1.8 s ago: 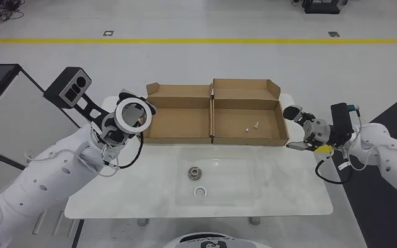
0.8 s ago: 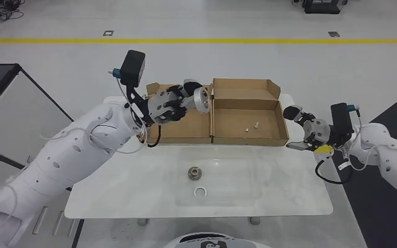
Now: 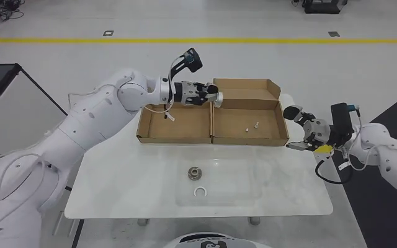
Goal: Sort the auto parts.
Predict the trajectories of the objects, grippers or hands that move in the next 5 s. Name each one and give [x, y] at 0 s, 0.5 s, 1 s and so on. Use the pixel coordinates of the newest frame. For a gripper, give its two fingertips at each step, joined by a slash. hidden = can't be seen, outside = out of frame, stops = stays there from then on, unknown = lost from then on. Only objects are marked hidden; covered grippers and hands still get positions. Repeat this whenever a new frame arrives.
silver metal ring: [218, 99] [210, 106] [202, 113] [196, 120] [193, 124] [191, 124] [190, 123] [189, 123] [189, 123] hidden hidden
robot's left gripper: [218, 95]/[218, 96] [207, 103]/[207, 104] [202, 110]/[202, 110] [193, 117]/[193, 118] [191, 122]/[191, 123] [187, 115]/[192, 128] [189, 96]/[198, 123] [201, 100]/[205, 128] [204, 103]/[207, 134] [206, 114]/[208, 149] [211, 128]/[211, 165]

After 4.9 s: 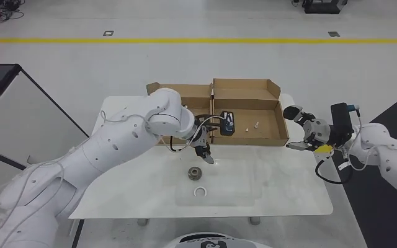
robot's left gripper: [211, 127]/[211, 165] [210, 134]/[210, 172] [205, 150]/[206, 184] [207, 164]/[207, 186] [206, 175]/[207, 192] [202, 178]/[203, 192] [201, 180]/[201, 191] [201, 182]/[202, 193] [200, 182]/[201, 194] [202, 182]/[203, 191] [203, 182]/[204, 190]

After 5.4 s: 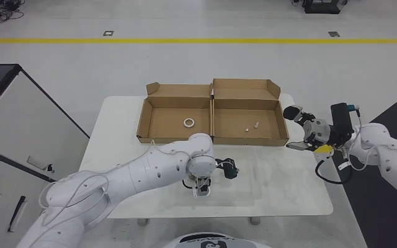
silver metal ring: [204, 192] [204, 192] [205, 191] [205, 191] [207, 185] [208, 168] [207, 154] [206, 146] [206, 138] [204, 137] [201, 135]
robot's left gripper: [203, 184]/[203, 189] [202, 182]/[203, 191] [202, 180]/[204, 193] [203, 183]/[204, 192] [205, 182]/[206, 183] [207, 160]/[207, 161] [213, 145]/[213, 145] [205, 131]/[205, 132] [209, 130]/[209, 131] [213, 122]/[212, 124] [205, 123]/[205, 124]

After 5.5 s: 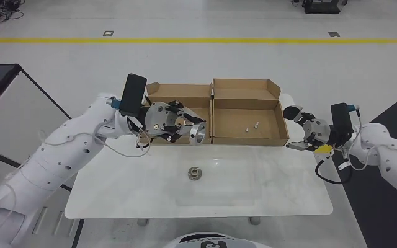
silver metal ring: [198, 134] [191, 130] [160, 121] [156, 122] [159, 124] [131, 118] [156, 122] [148, 120] [158, 116] [201, 102] [210, 89]
robot's left gripper: [205, 123]/[205, 124] [200, 118]/[200, 119] [171, 110]/[171, 112] [163, 109]/[163, 110] [165, 108]/[165, 110] [139, 100]/[139, 102] [163, 106]/[163, 108] [155, 103]/[154, 104] [152, 96]/[152, 98] [207, 87]/[207, 88] [209, 79]/[209, 80]

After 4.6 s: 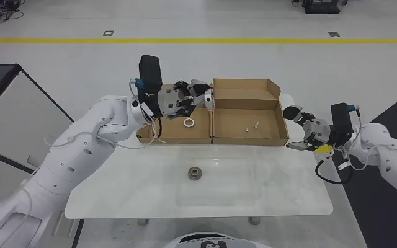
silver metal ring: [210, 99] [210, 86] [192, 104] [183, 110] [177, 115] [174, 122] [174, 124] stops
robot's left gripper: [212, 90]/[212, 91] [207, 78]/[207, 78] [190, 99]/[190, 100] [180, 107]/[180, 107] [176, 111]/[176, 112] [173, 119]/[173, 119] [173, 114]/[175, 127] [173, 95]/[177, 124] [189, 93]/[188, 123] [207, 101]/[203, 133] [213, 119]/[206, 155]

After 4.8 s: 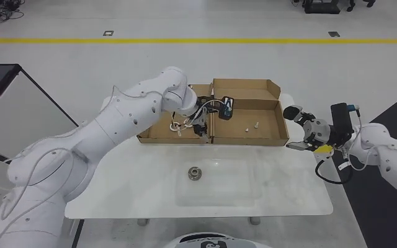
robot's left gripper: [212, 109]/[206, 144] [213, 133]/[205, 172] [210, 140]/[205, 180] [209, 146]/[205, 186] [206, 150]/[207, 188] [206, 162]/[207, 189] [201, 162]/[201, 185] [195, 163]/[196, 181] stops

